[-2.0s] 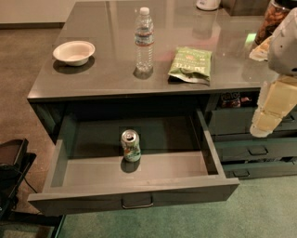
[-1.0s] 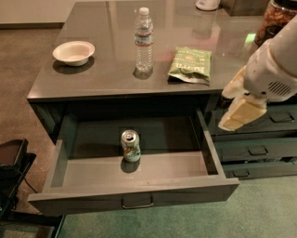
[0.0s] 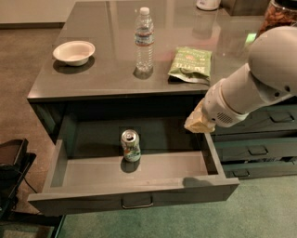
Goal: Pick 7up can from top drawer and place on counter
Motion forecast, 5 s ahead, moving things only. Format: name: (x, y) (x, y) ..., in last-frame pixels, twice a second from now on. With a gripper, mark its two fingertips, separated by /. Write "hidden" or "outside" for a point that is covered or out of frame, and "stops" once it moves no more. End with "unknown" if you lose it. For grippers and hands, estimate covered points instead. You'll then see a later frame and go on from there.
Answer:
robot gripper with tan fingers: (185, 126)/(187, 119) (185, 128)/(187, 121) (176, 136)/(178, 130) (165, 141)/(167, 136) (156, 139)/(158, 134) (148, 140)/(152, 131) (141, 148)/(150, 126) (138, 152)/(151, 120) (131, 154)/(144, 121) (125, 156)/(137, 124) (121, 158)/(132, 127)

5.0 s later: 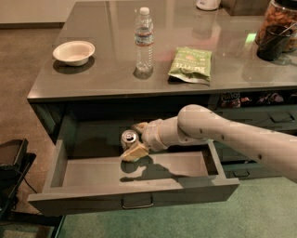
green and silver 7up can: (131, 146) (130, 147) (129, 148) (124, 135) (117, 109) (111, 88) (109, 84) (108, 71) (111, 66) (115, 65) (119, 64)
robot gripper with tan fingers: (121, 158)/(132, 127) (122, 152)/(129, 132) (122, 152)/(129, 132) (116, 139)/(124, 118) (109, 112)/(117, 89) (102, 91)/(111, 66) (99, 86)/(109, 63) (97, 73)/(107, 52) (100, 66)/(109, 48) (105, 64)/(113, 47) (109, 62)/(117, 47)

